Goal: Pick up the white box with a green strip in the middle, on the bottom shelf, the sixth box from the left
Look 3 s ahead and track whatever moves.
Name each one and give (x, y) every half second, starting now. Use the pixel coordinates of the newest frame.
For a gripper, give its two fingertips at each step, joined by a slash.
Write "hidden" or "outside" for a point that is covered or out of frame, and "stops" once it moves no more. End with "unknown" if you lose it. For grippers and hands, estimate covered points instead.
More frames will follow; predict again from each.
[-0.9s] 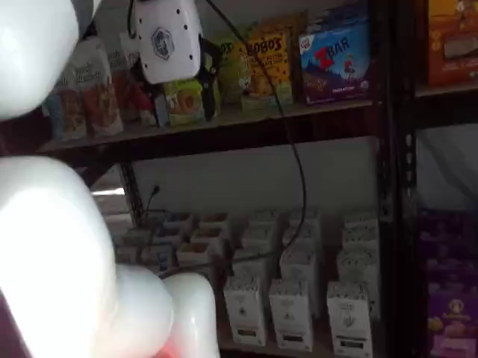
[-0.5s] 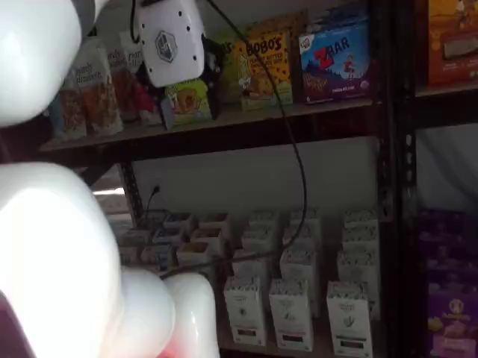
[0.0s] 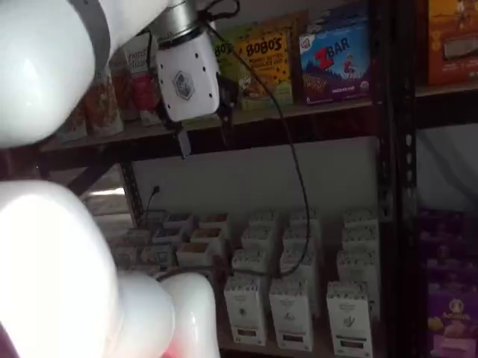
gripper: (188, 150)/(229, 142) (215, 198)/(253, 194) (240, 236)/(277, 233) (257, 265)/(293, 262) (264, 286)/(299, 287) (273, 303)/(307, 303) (282, 307)/(315, 307)

